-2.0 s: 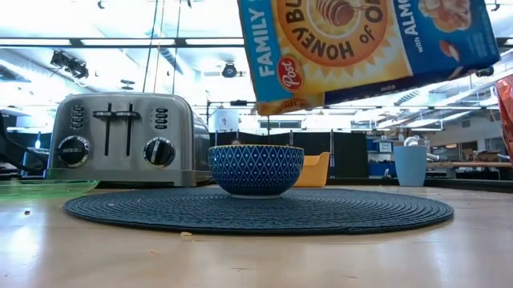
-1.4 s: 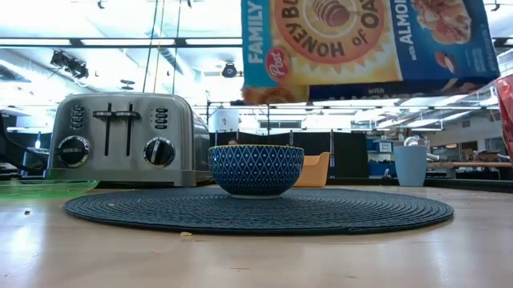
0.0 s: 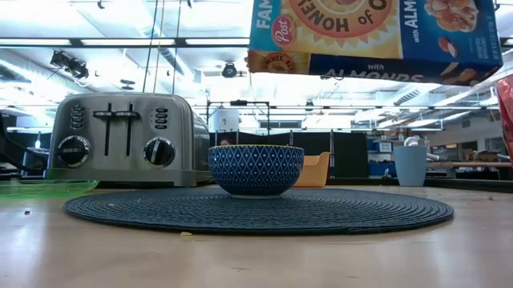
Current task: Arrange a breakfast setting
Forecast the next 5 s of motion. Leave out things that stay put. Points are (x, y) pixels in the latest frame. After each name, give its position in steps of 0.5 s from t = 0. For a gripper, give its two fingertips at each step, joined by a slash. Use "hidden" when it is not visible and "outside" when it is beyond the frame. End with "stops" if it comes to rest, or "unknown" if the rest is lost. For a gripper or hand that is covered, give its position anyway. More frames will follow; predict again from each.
Honey Bunches of Oats cereal box: (374, 13) (375, 6) (383, 1) (441, 4) hidden hidden hidden hidden hidden hidden hidden

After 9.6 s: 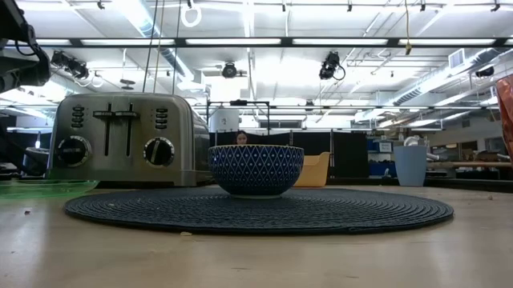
translucent green plate: (29, 190) (29, 190) (29, 190) (29, 190) (29, 190) (29, 190) (29, 190) (29, 190) (41, 174) (61, 148) (88, 133)
robot's left gripper: outside outside outside (148, 81)/(157, 67) (101, 117)/(113, 117) (43, 163)/(54, 175) (64, 167)/(75, 178) (45, 183)/(54, 199) (45, 192)/(45, 193) (73, 152)/(73, 152) (25, 119)/(24, 119)

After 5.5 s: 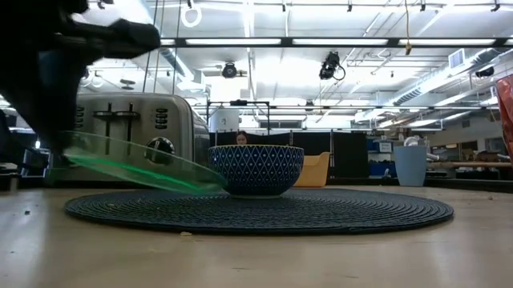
translucent green plate: (143, 165) (149, 167) (152, 175) (147, 198) stops
robot's left gripper: (69, 151)/(68, 152) (98, 156)/(96, 157) (81, 158)/(67, 160) (57, 93)/(11, 82) outside stops

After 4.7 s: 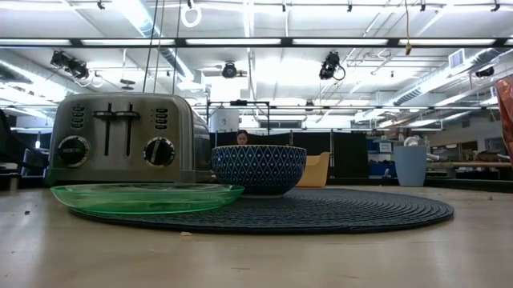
robot's left gripper: outside outside outside outside outside outside outside (140, 62)/(154, 64) (137, 84)/(148, 85) (136, 104)/(147, 105) (143, 105)/(146, 105)

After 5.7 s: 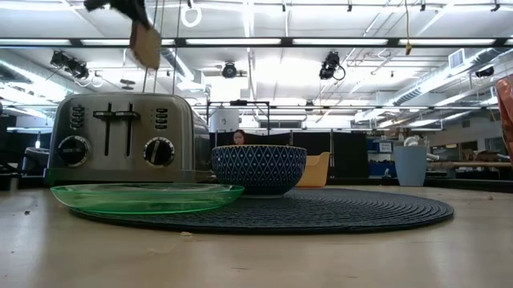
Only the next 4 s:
slice of toast: (146, 43) (172, 4) (181, 22) (169, 76) (164, 129) (157, 168) (152, 196) stops
robot's left gripper: (148, 31)/(149, 31) outside outside (172, 55)/(170, 55) (164, 110)/(162, 110) (157, 127)/(151, 128) (150, 93)/(120, 86) outside outside
robot's right gripper: outside outside outside outside outside outside outside (283, 18)/(301, 30) (273, 89)/(290, 93)

